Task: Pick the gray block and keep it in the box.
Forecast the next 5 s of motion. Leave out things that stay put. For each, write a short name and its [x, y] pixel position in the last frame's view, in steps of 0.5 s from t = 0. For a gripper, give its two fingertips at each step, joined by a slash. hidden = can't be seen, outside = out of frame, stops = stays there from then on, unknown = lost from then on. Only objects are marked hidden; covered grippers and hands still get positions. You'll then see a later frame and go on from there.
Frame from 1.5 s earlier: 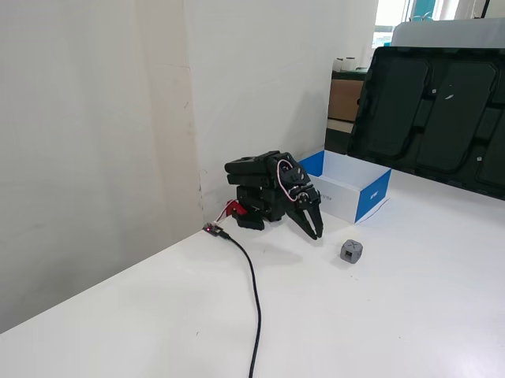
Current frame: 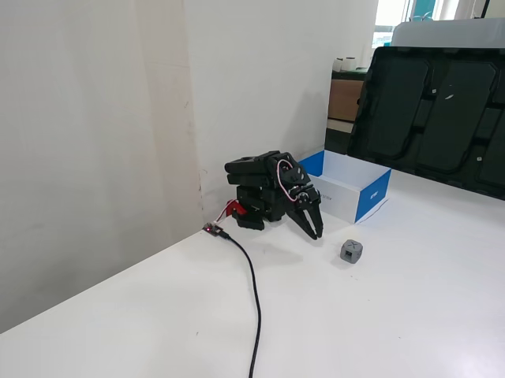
gray block: [351, 251] [351, 251] [351, 251] [351, 251] [351, 251] [351, 251] [351, 251] [351, 251] [351, 251] [353, 248] [362, 231]
gripper: [318, 239]/[318, 239] [318, 238]/[318, 238] [319, 238]/[319, 238] [323, 233]/[323, 233] [323, 227]/[323, 227] [334, 228]/[340, 228] [337, 235]/[358, 238] [340, 243]/[362, 248] [340, 248]/[362, 255] [341, 251]/[364, 258] [343, 253]/[354, 257]

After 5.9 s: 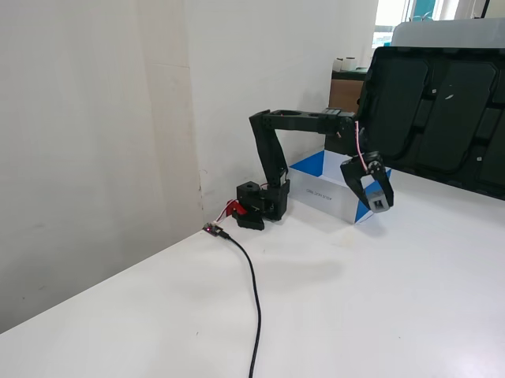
gray block: [378, 202] [367, 171] [355, 154] [342, 171] [336, 187] stops
gripper: [373, 207]/[385, 205] [370, 164]/[379, 157] [353, 159]/[359, 153] [343, 163]/[353, 154] [347, 166]/[348, 166] [363, 183]/[363, 183] [343, 212]/[343, 212] [330, 231]/[330, 231] [326, 233]/[326, 233] [320, 241]/[321, 241] [320, 241]/[320, 241]

